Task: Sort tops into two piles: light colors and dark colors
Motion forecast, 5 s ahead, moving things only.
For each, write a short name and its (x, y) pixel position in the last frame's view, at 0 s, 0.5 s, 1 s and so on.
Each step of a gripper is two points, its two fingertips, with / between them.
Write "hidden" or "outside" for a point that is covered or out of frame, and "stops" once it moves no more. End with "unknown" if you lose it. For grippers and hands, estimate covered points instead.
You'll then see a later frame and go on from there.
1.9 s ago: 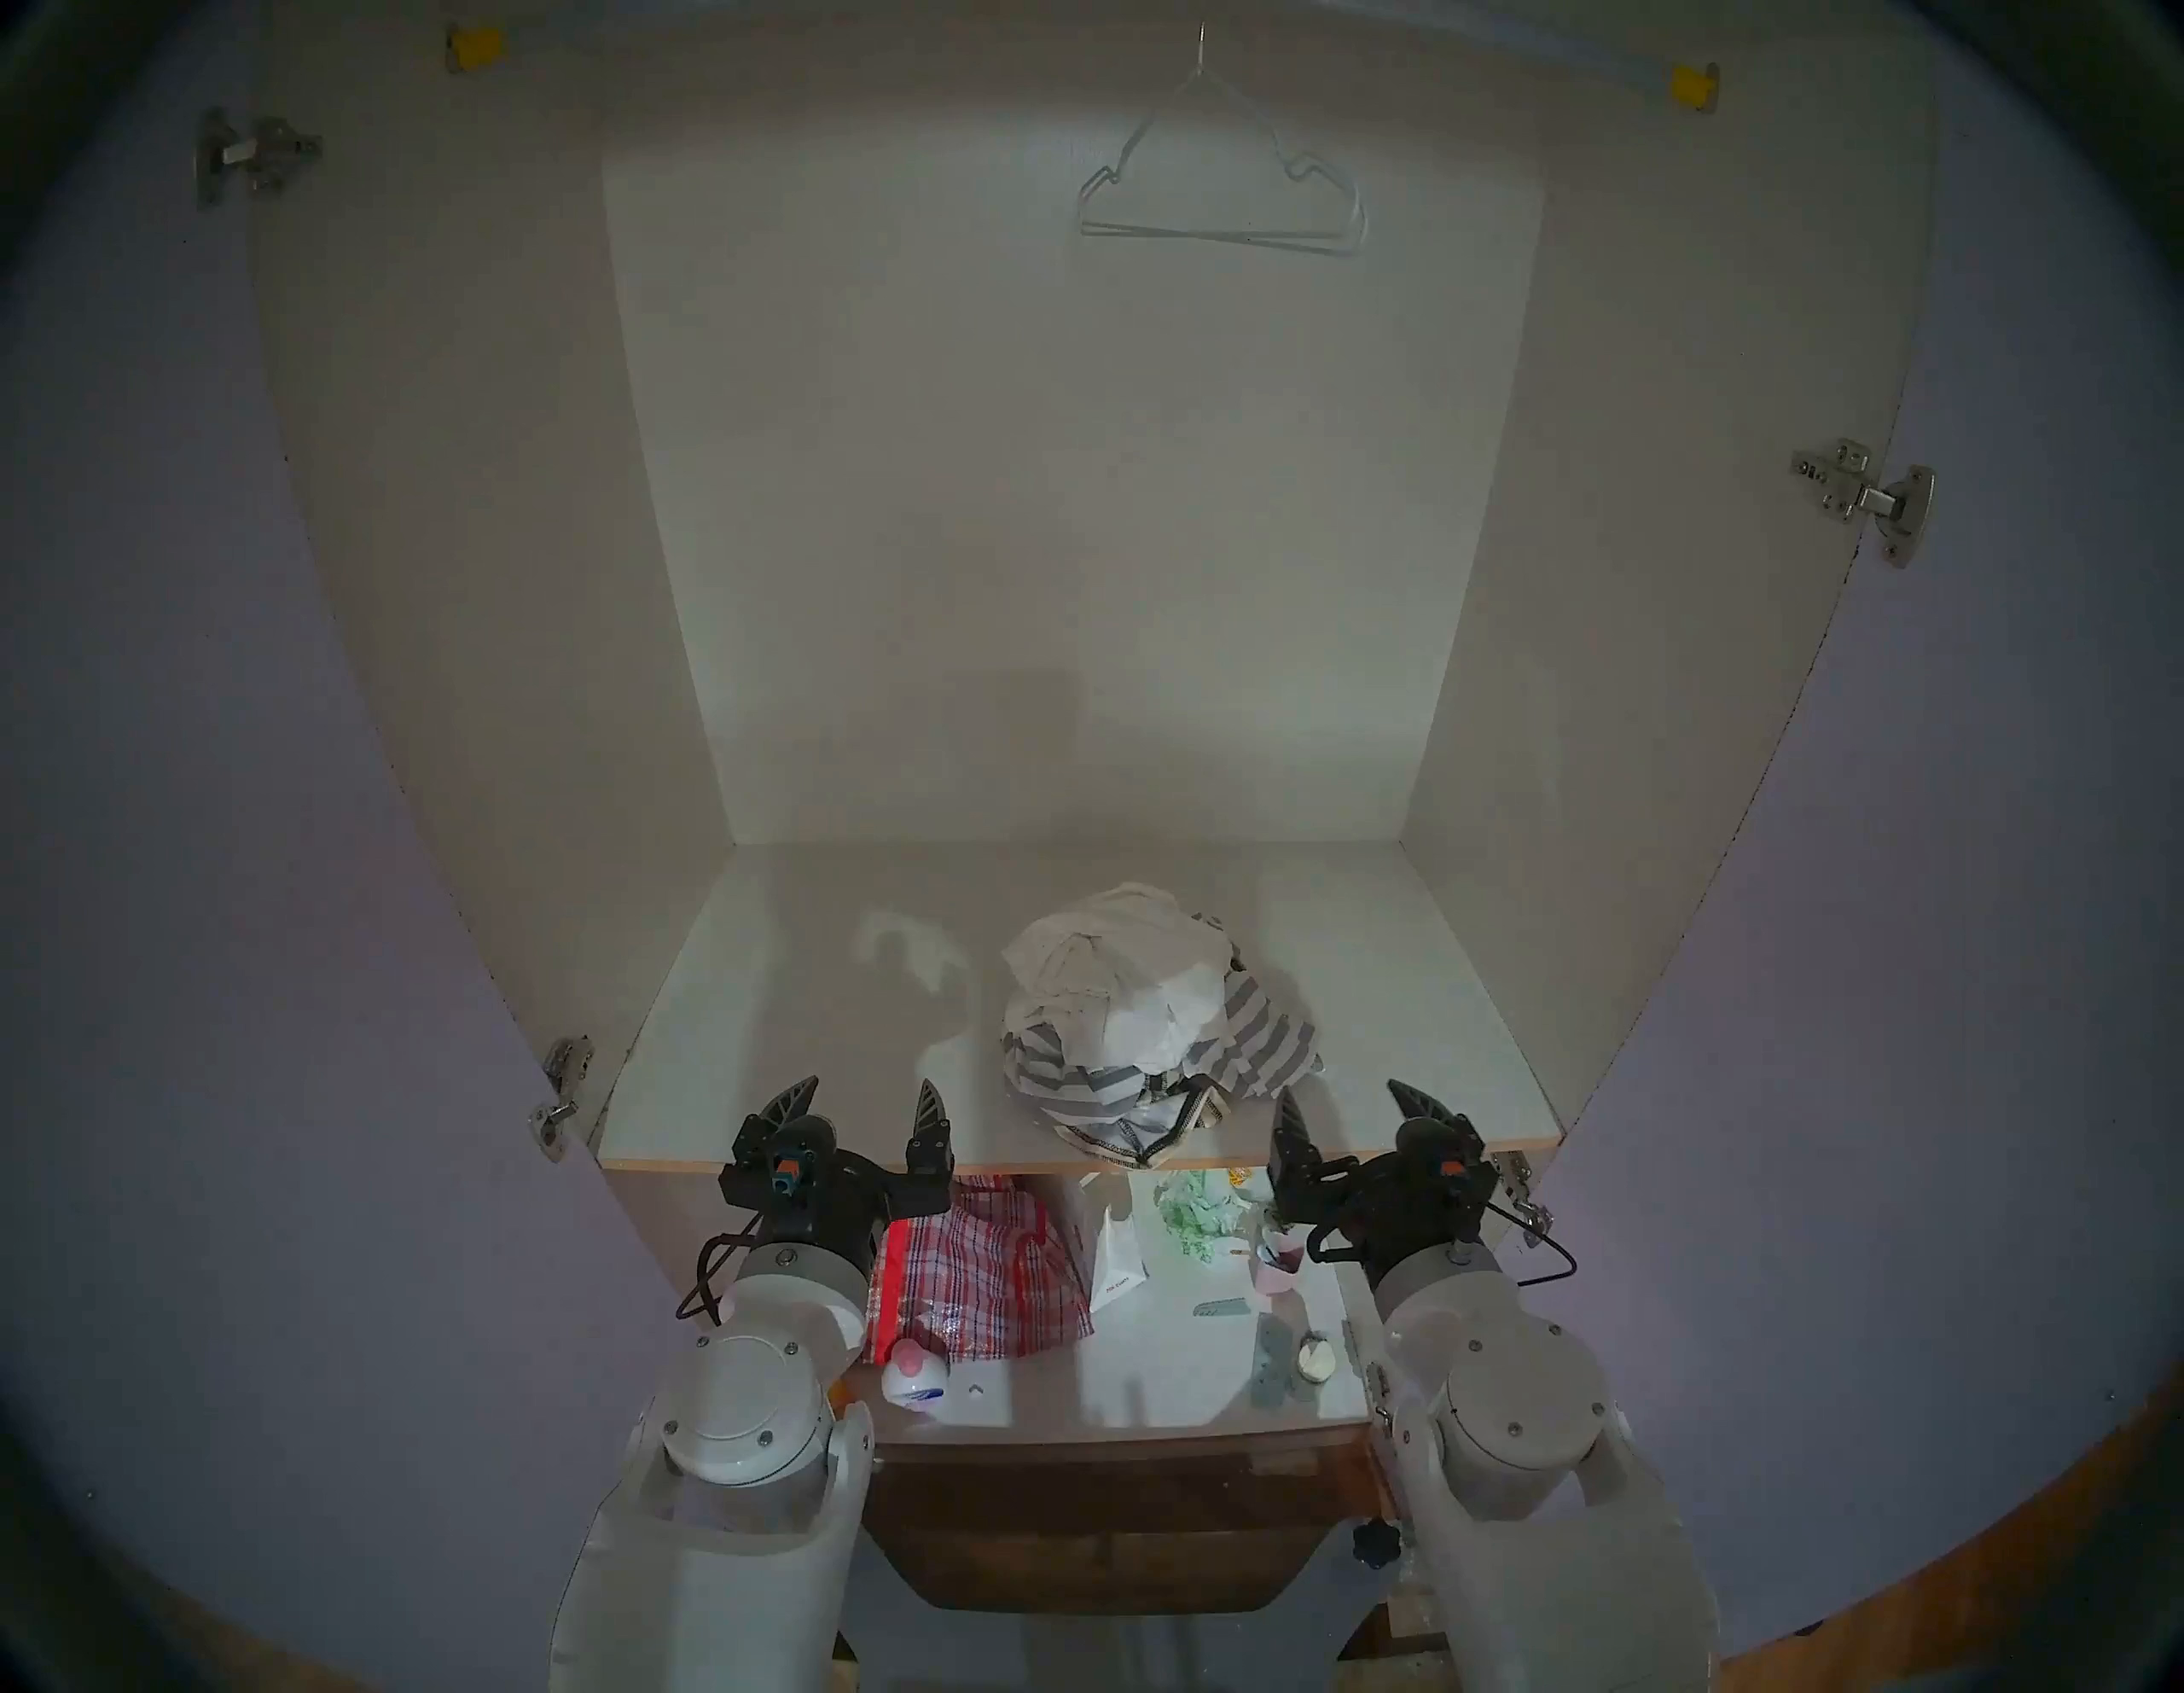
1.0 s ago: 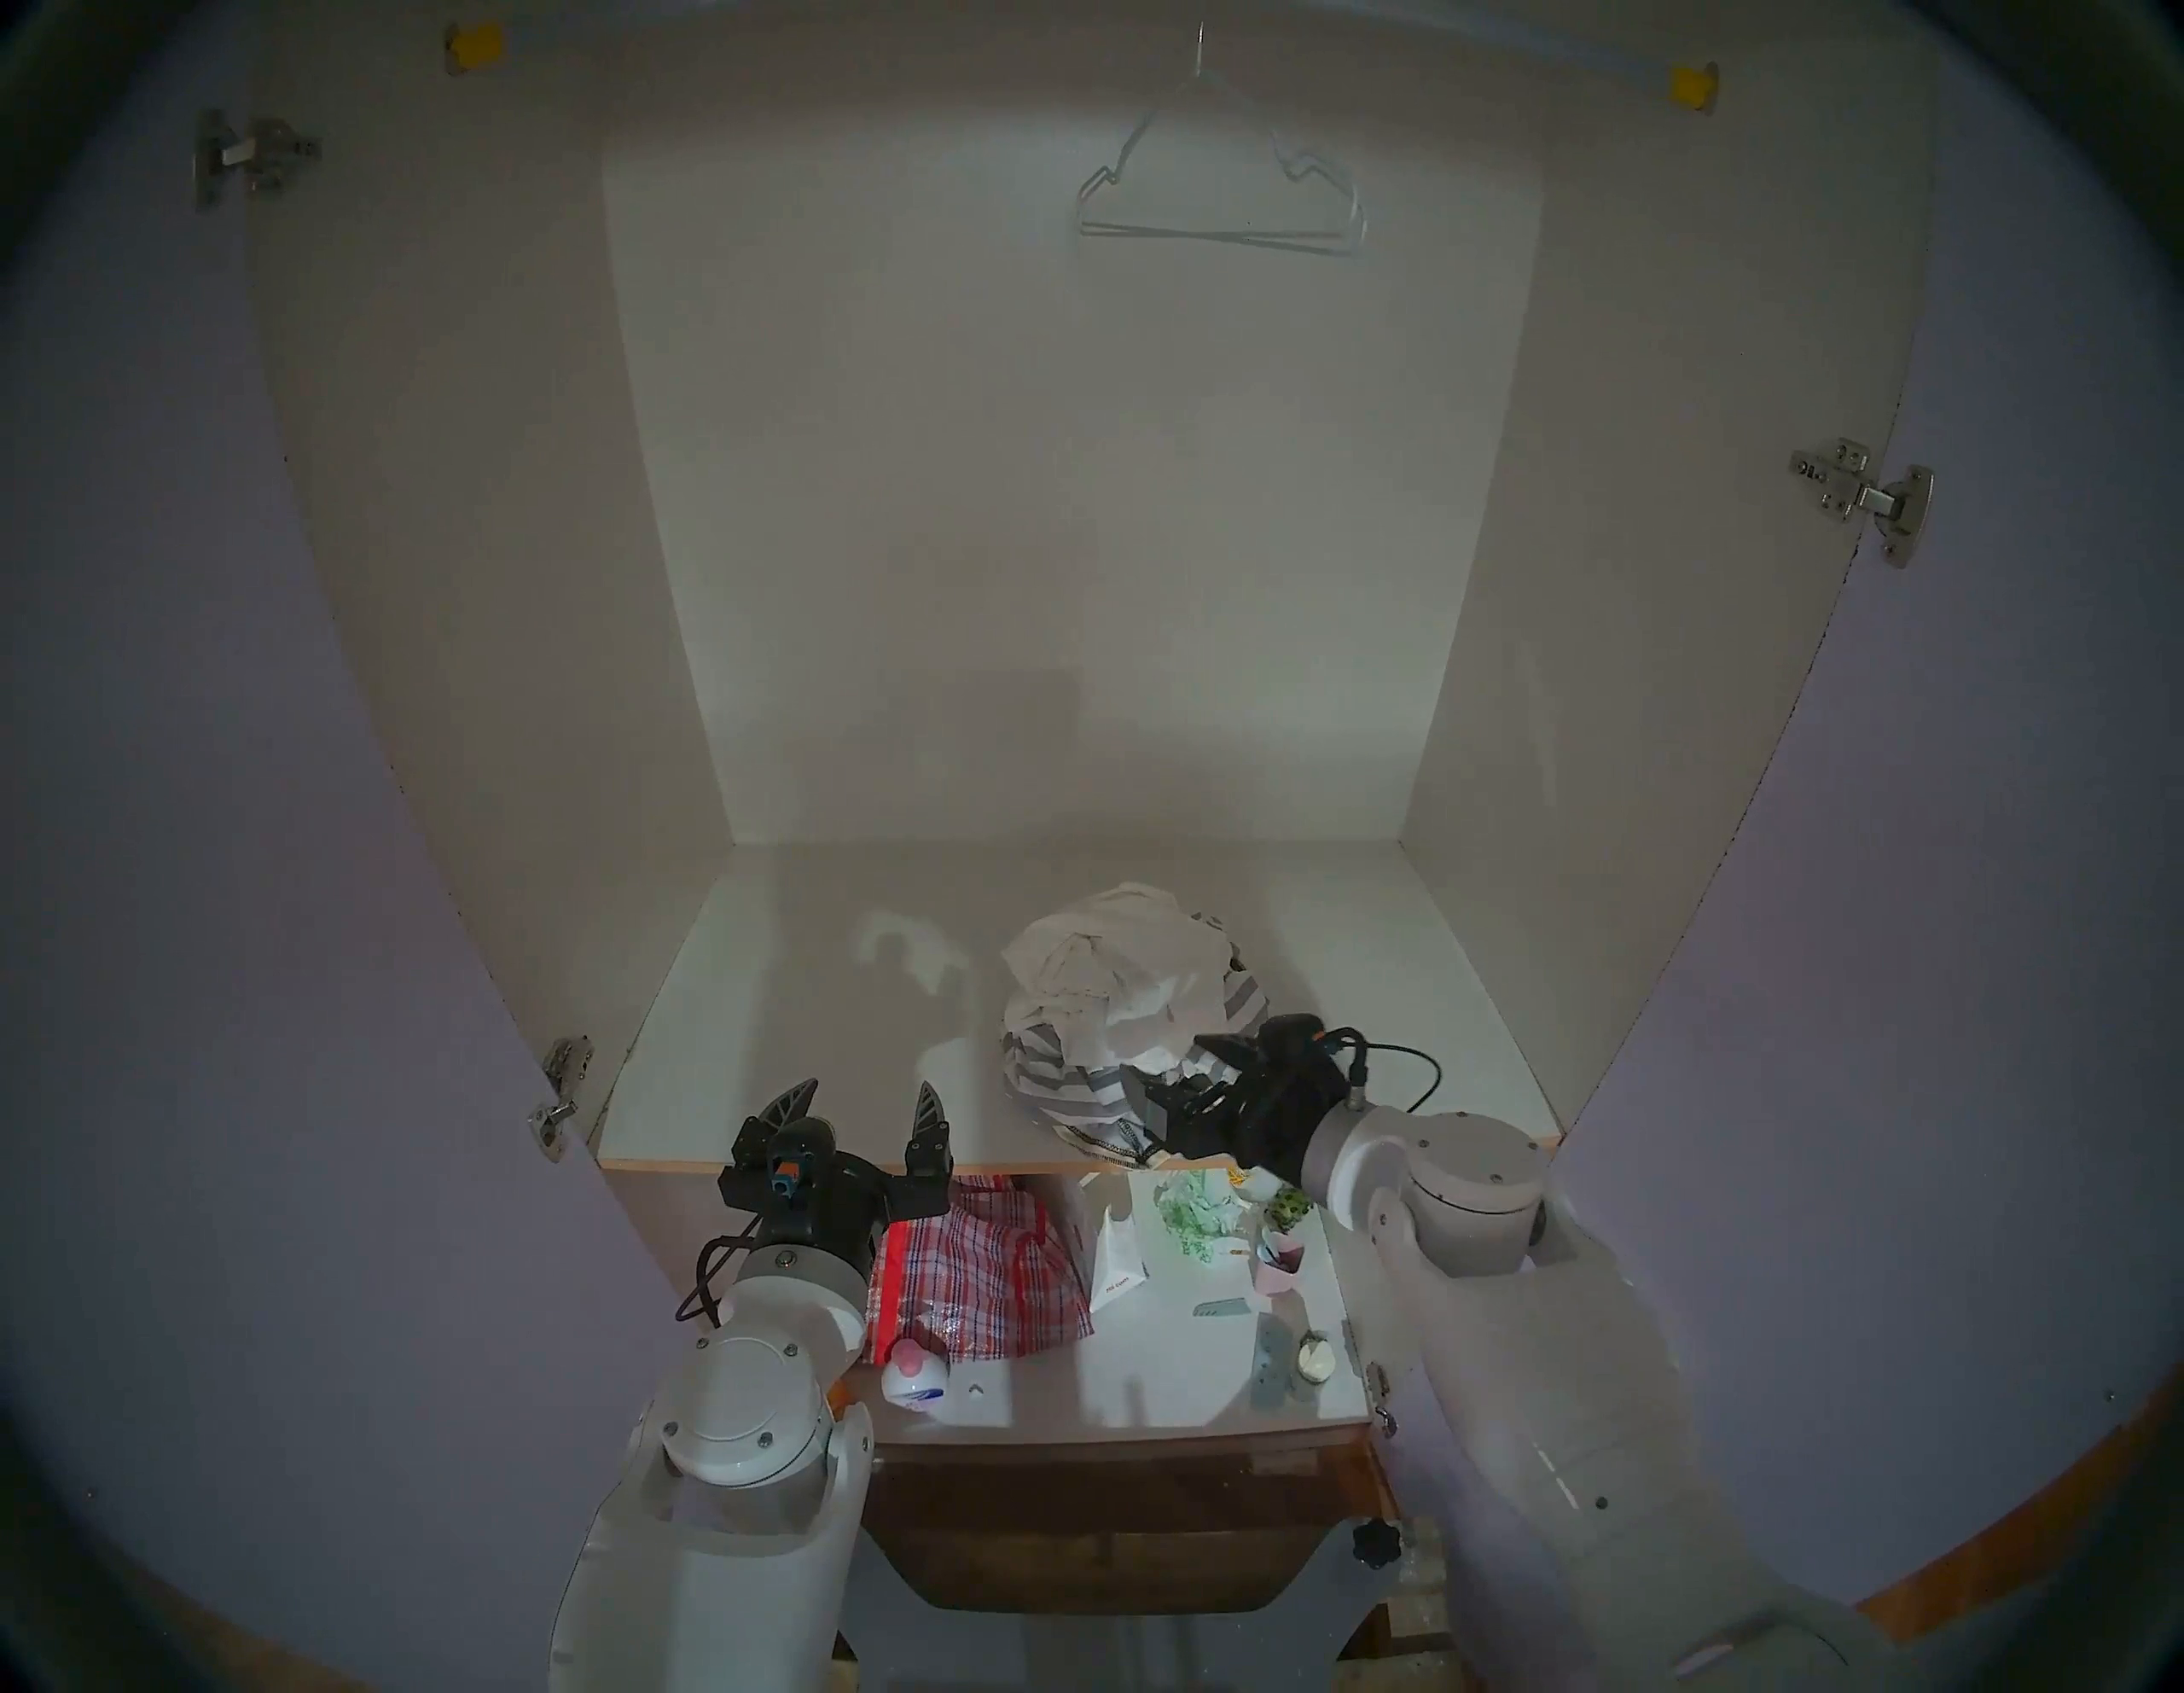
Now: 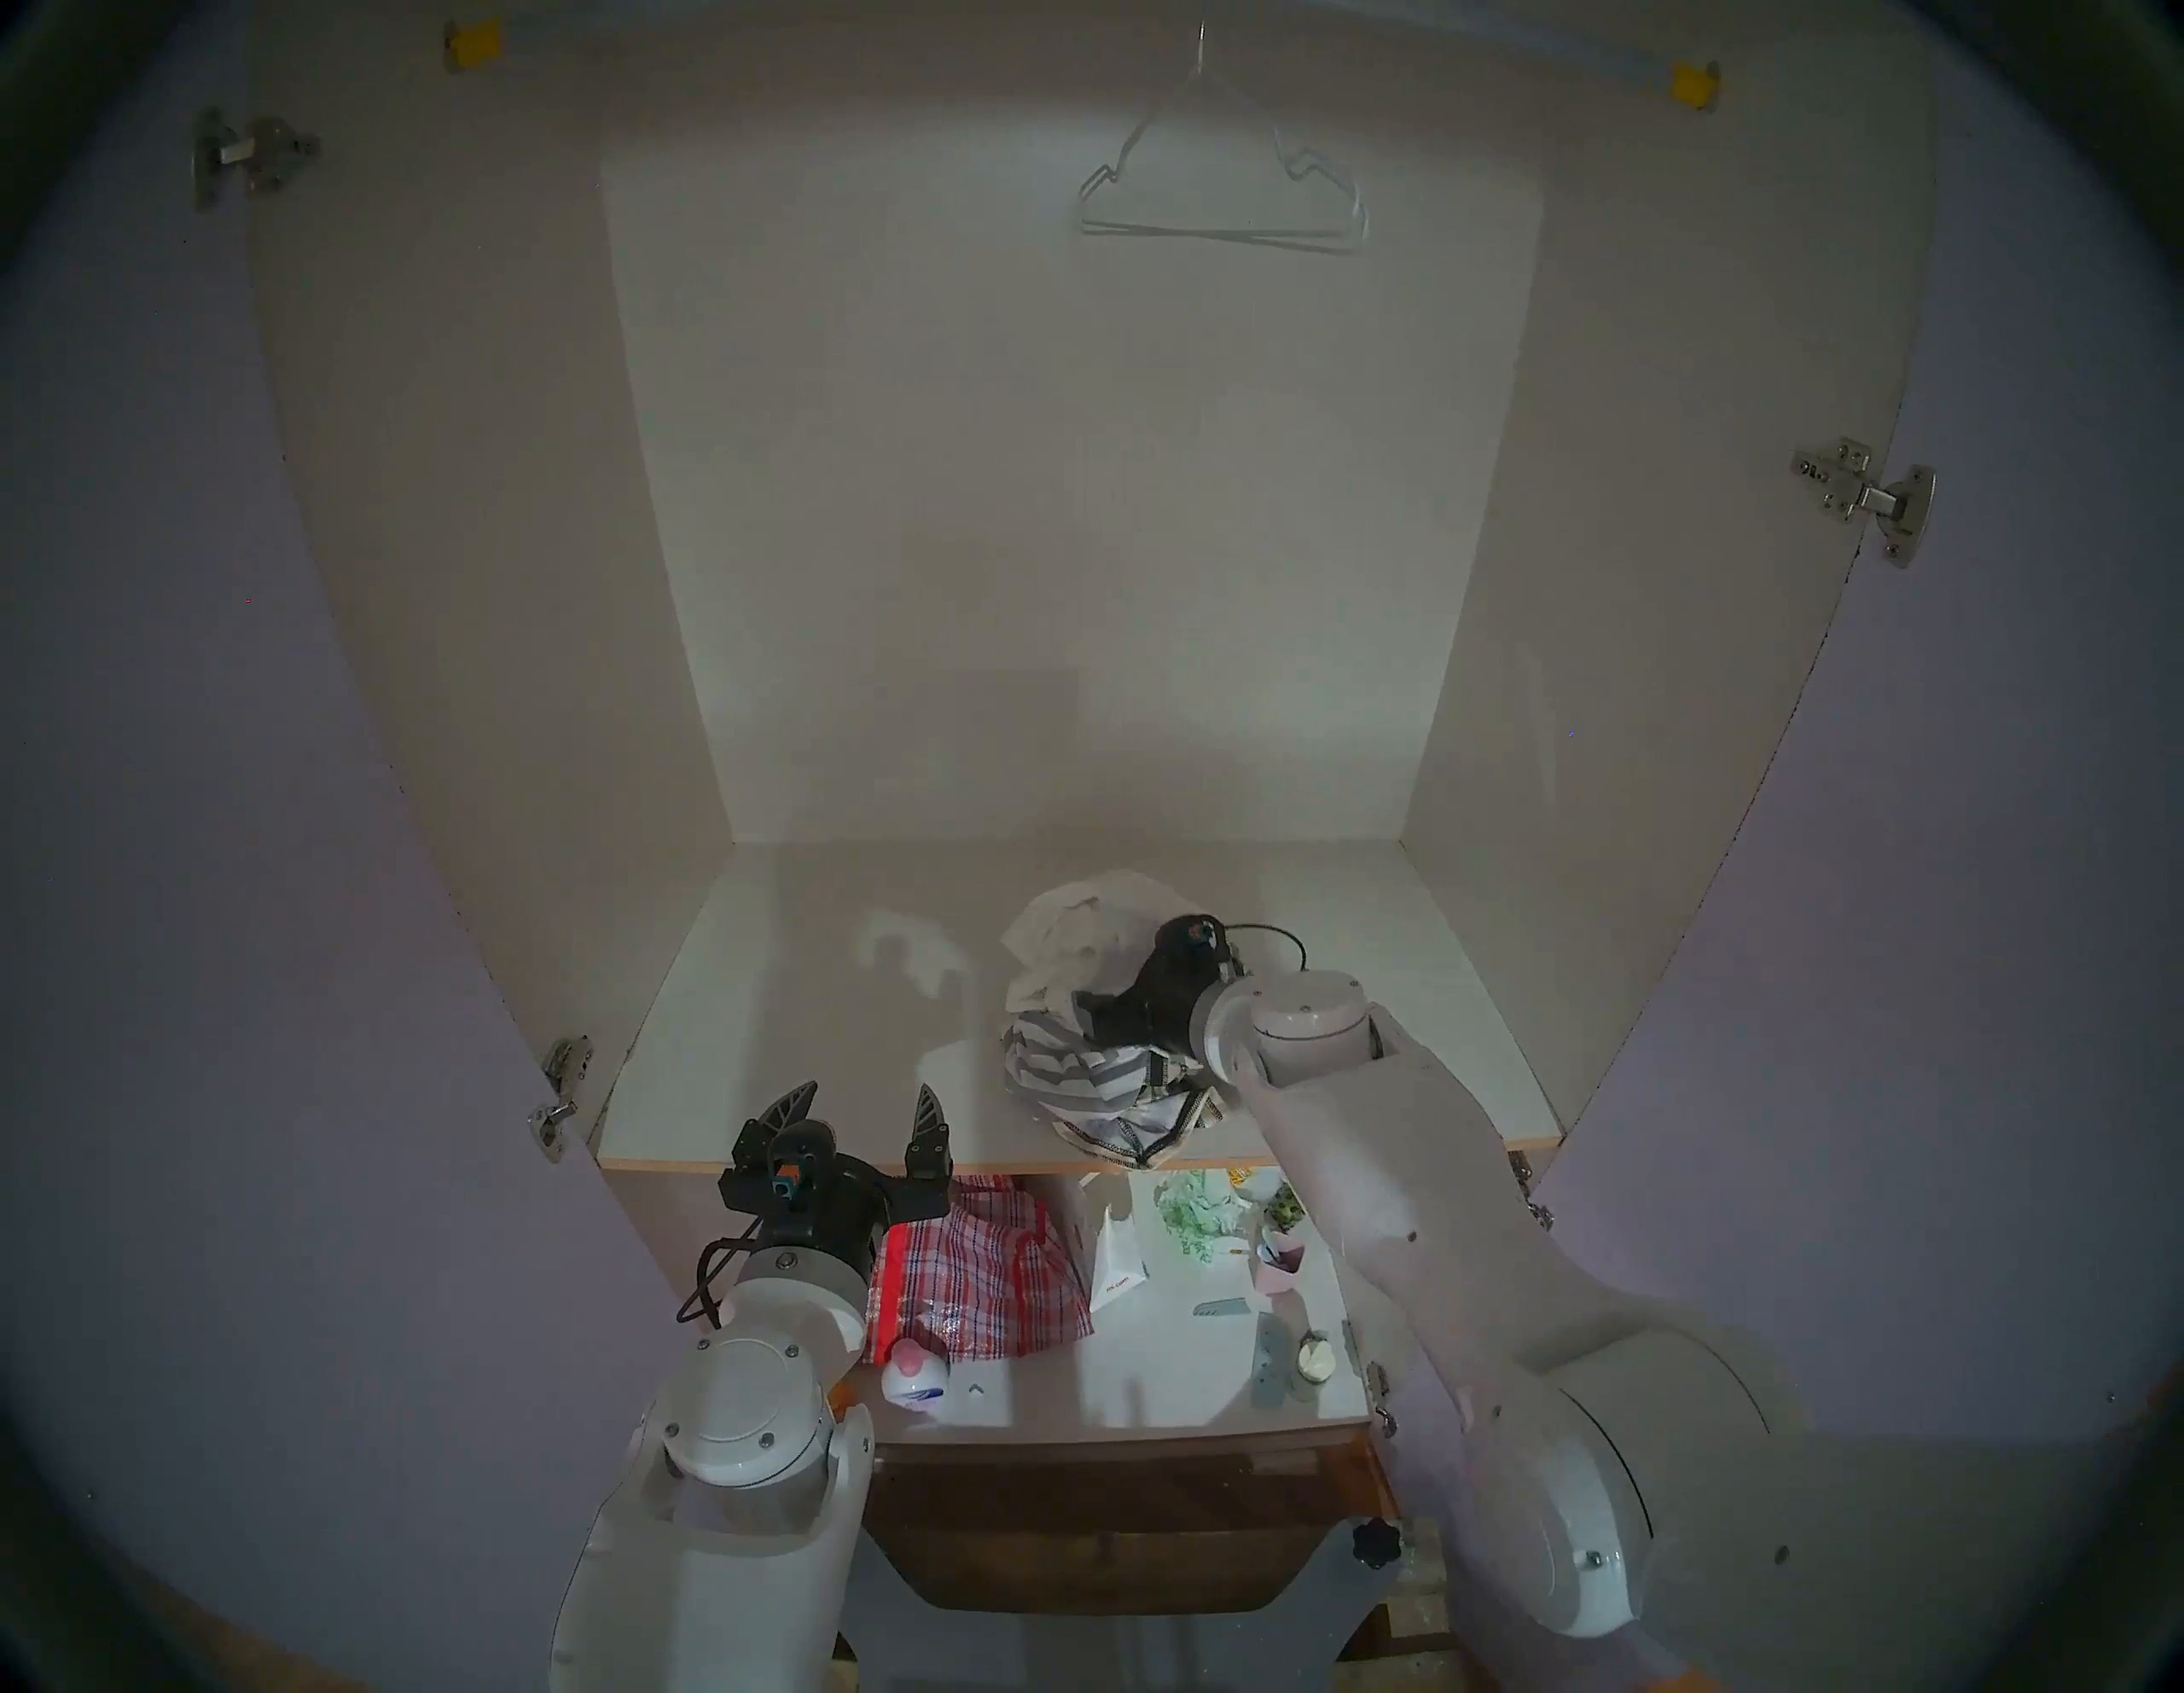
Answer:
white top: (1106, 952) (1097, 934) (1089, 915) (1177, 881) (1321, 887) (1398, 942) (1404, 993) (1397, 1019) stops
robot's left gripper: (817, 1089)/(921, 1090) (817, 1089)/(921, 1089) (817, 1089)/(921, 1090) (817, 1089)/(921, 1090) (817, 1089)/(921, 1090) (817, 1089)/(921, 1090) (817, 1089)/(921, 1090) (817, 1089)/(921, 1090) (825, 1038)/(926, 1053) (903, 1009)/(991, 1045) (1016, 1011)/(1083, 1069)
robot's right gripper: (1143, 974)/(1074, 1001) (1131, 970)/(1063, 1001) (1085, 938)/(1083, 939) (1193, 762)/(1190, 763) (1390, 664)/(1386, 664) (1500, 731)/(1496, 731) (1431, 960)/(1409, 947) (1462, 848)/(1387, 819) (1436, 872)/(1358, 856) (1403, 849)/(1331, 845) (1416, 846)/(1344, 840)

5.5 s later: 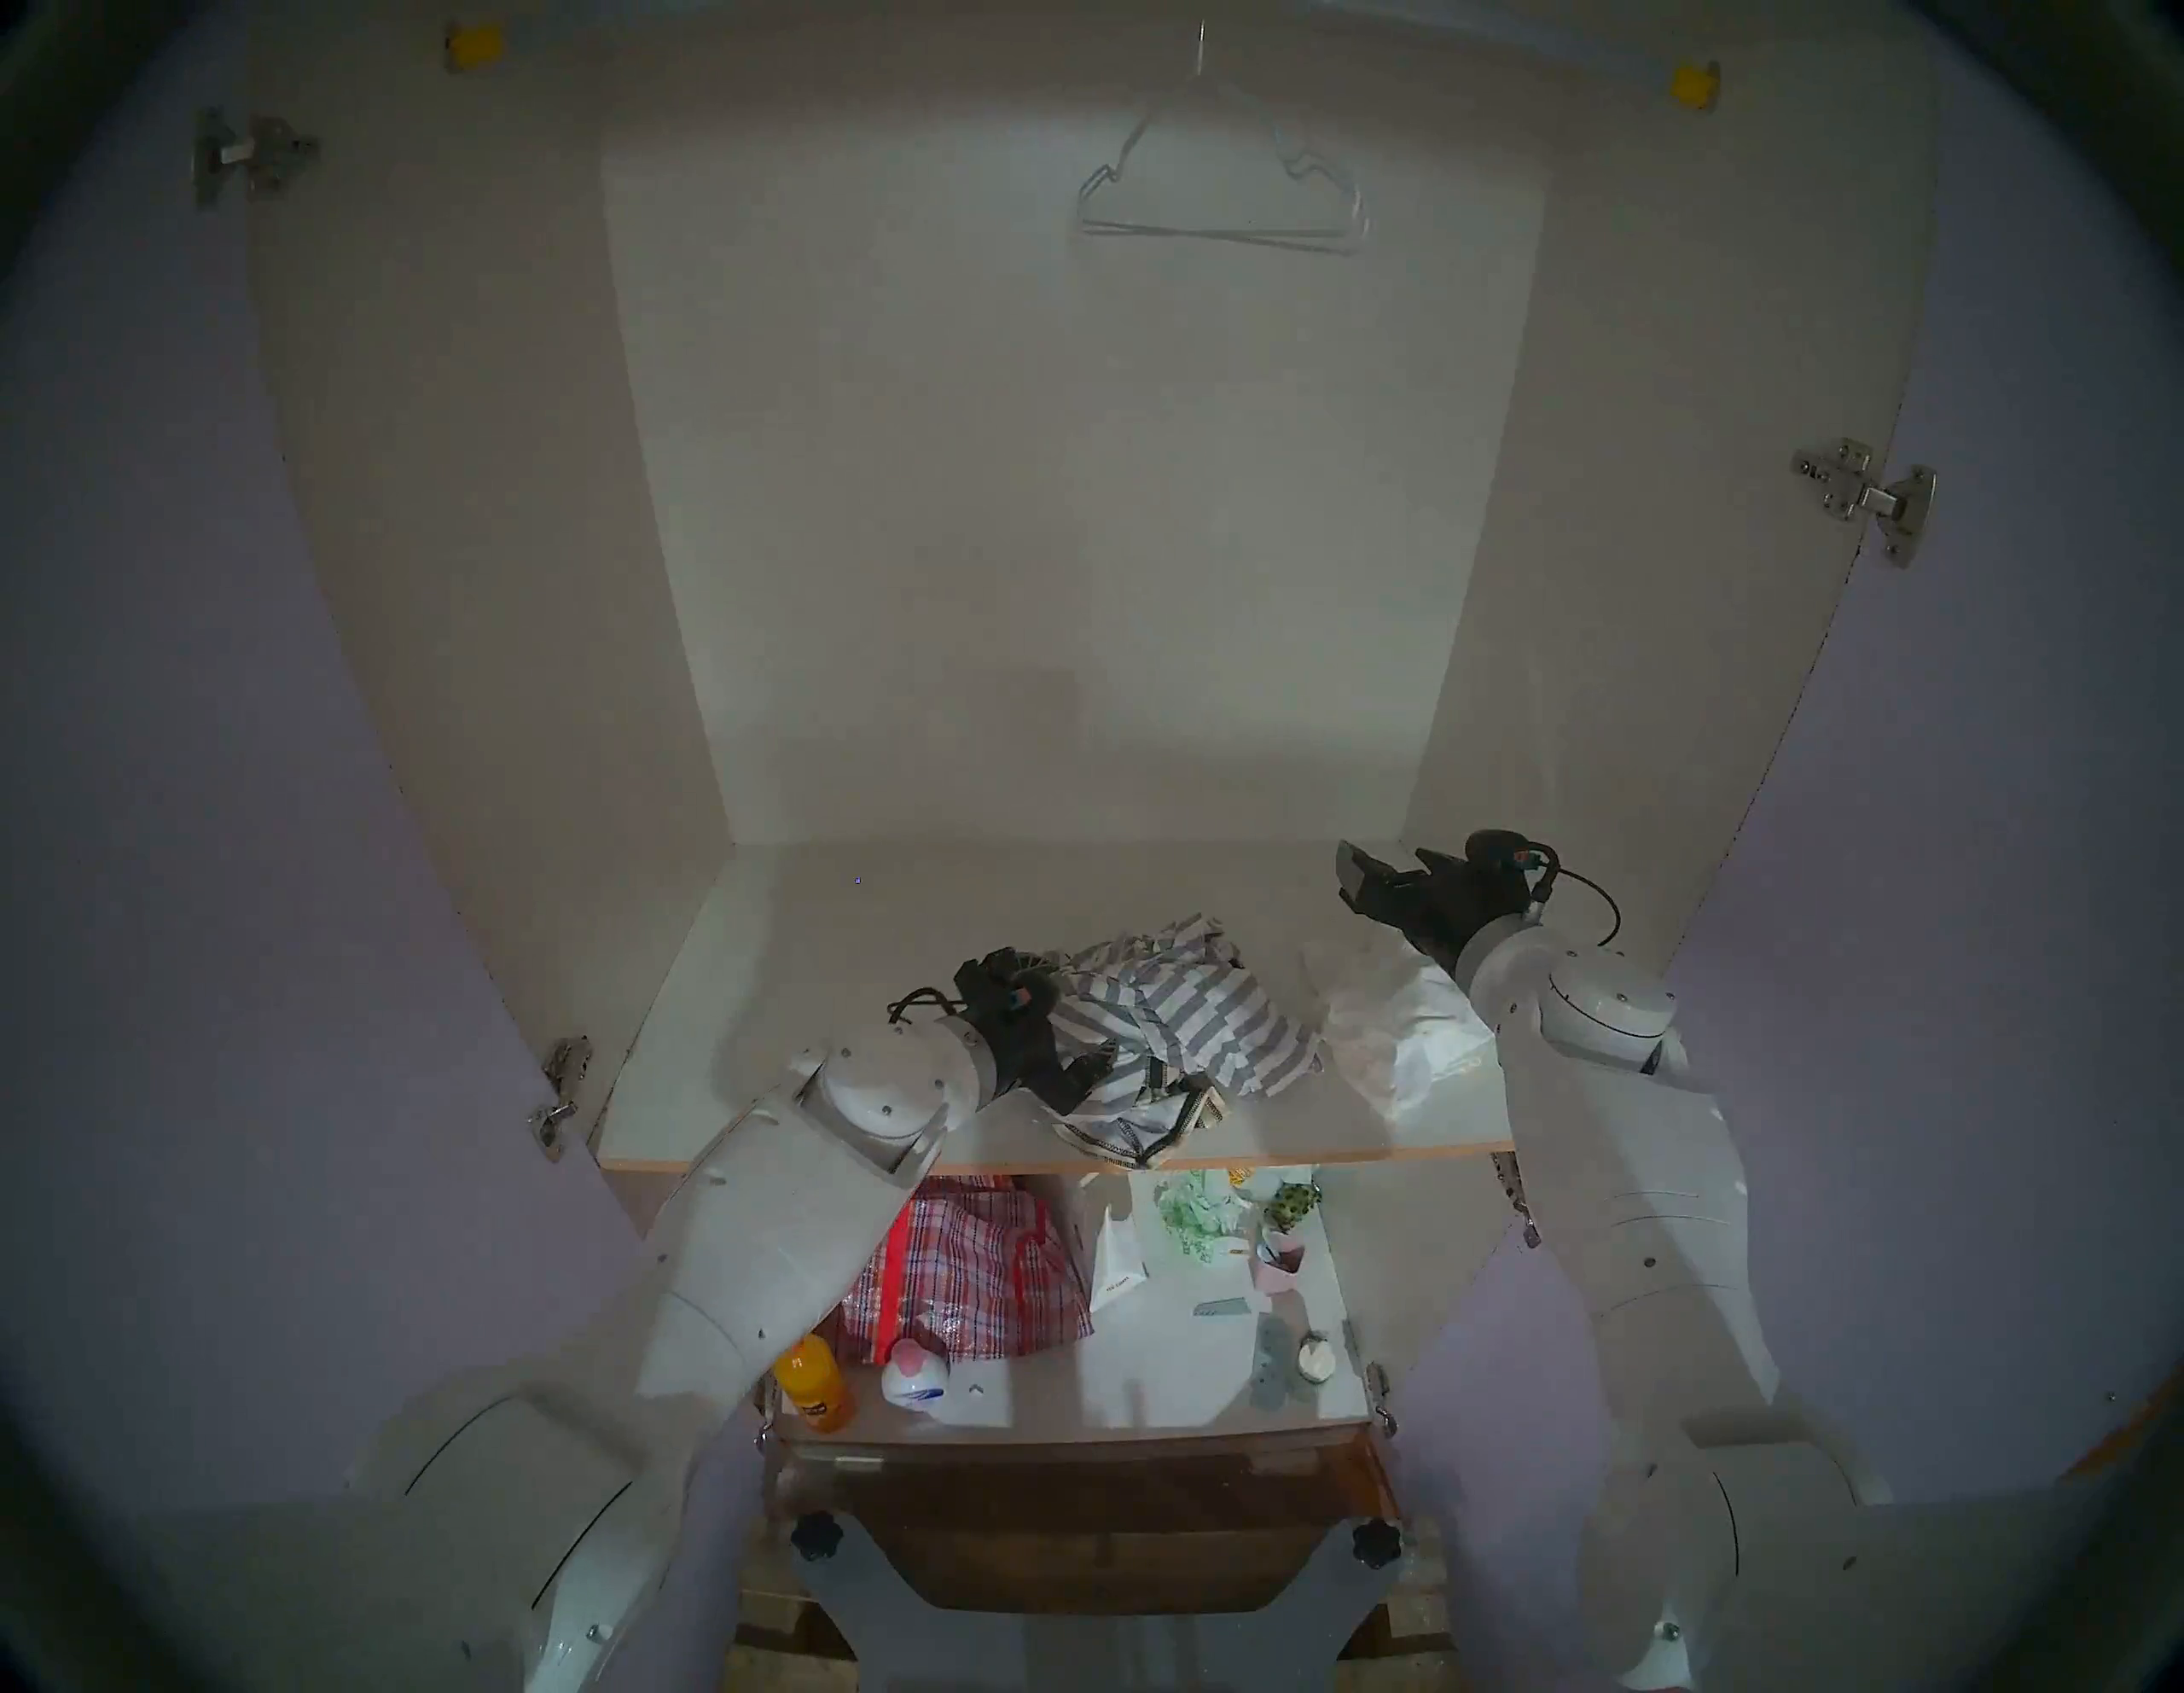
grey and white striped top: (1157, 1031) (1164, 1024) (1164, 1017) (1092, 973) (909, 961) (727, 949) (747, 993) stops
black and beige striped top: (1113, 1068) (1113, 1068) (1113, 1068) (1092, 1062) (1078, 1051) stops
robot's left gripper: (1063, 969)/(1119, 1034) (1046, 1005)/(1091, 1072) (1081, 1006)/(1083, 1009) (959, 914)/(962, 915) (734, 746)/(738, 746) (732, 851)/(735, 853) (765, 815)/(817, 879) (884, 920)/(917, 995) (963, 976)/(1001, 1050) (1007, 974)/(1044, 1044) (1047, 1014)/(1079, 1087)

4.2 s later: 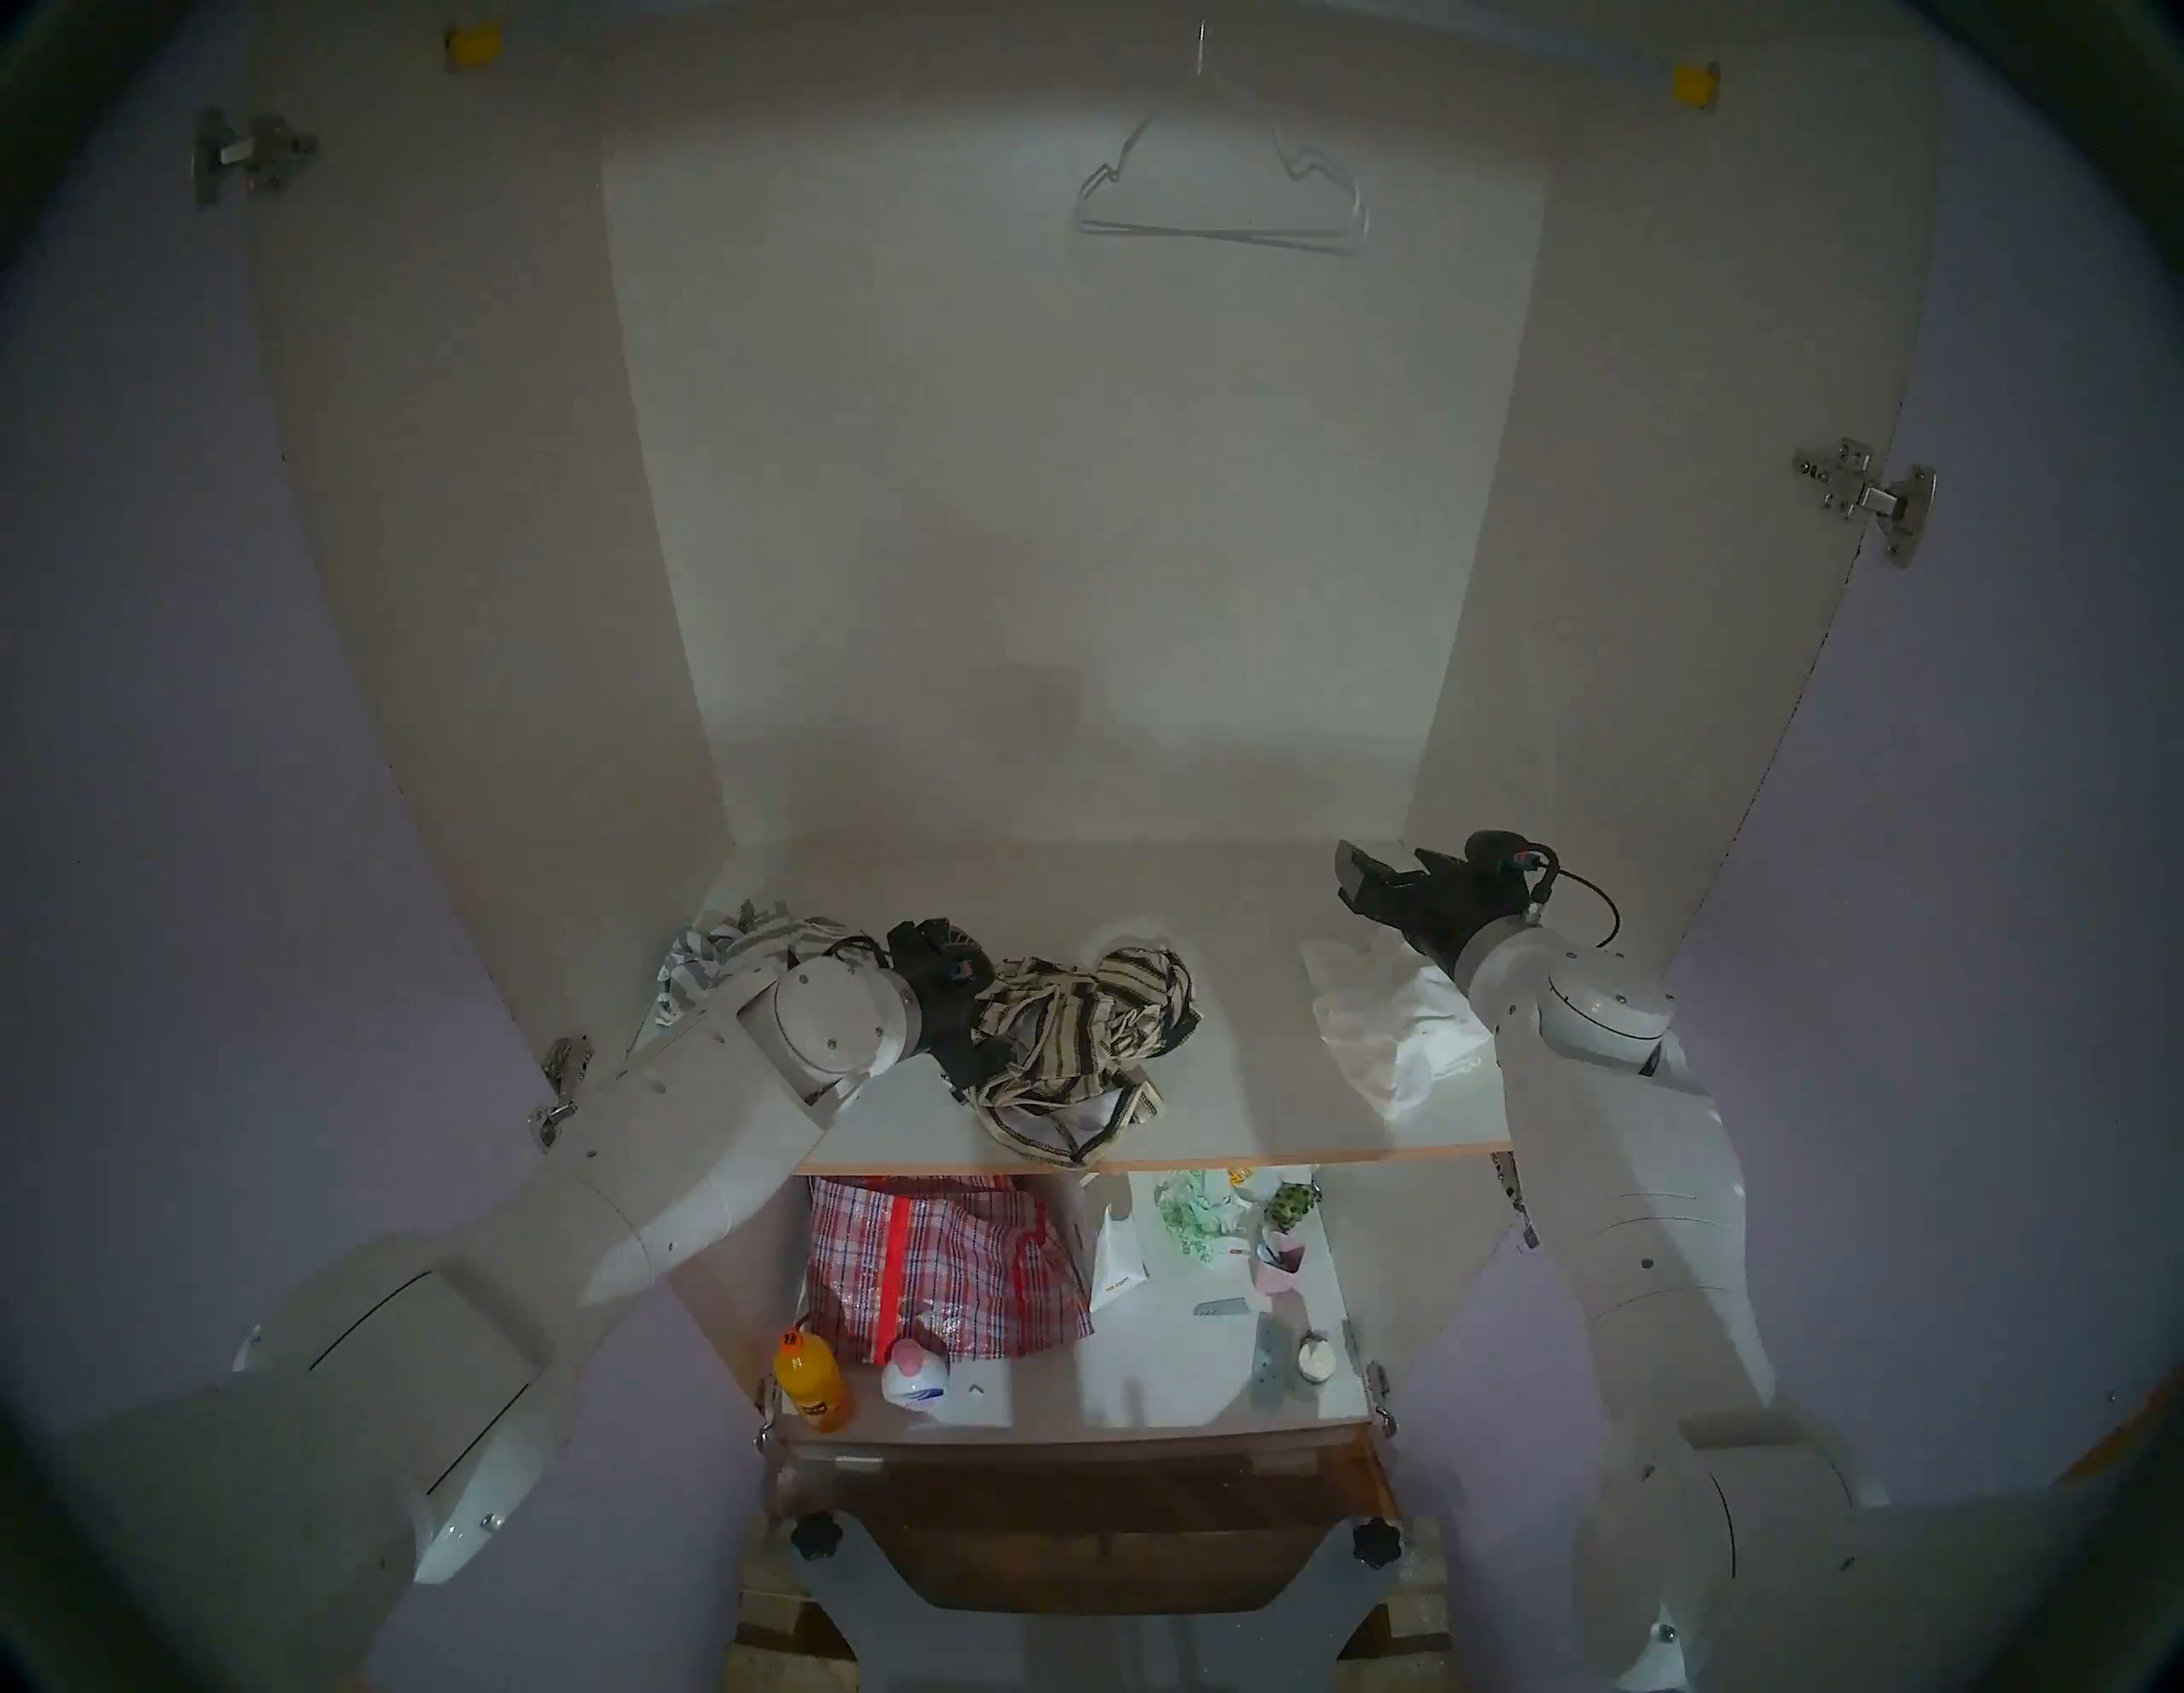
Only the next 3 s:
black and beige striped top: (1065, 1041) (1068, 1041) (1051, 1025) (949, 942) (846, 860) (808, 877) (786, 920)
robot's left gripper: (982, 956)/(1020, 1029) (1019, 996)/(1058, 1065) (1036, 1037)/(1062, 1111) (1034, 994)/(1036, 996) (823, 776)/(827, 777) (678, 767)/(730, 777) (720, 806)/(800, 781)

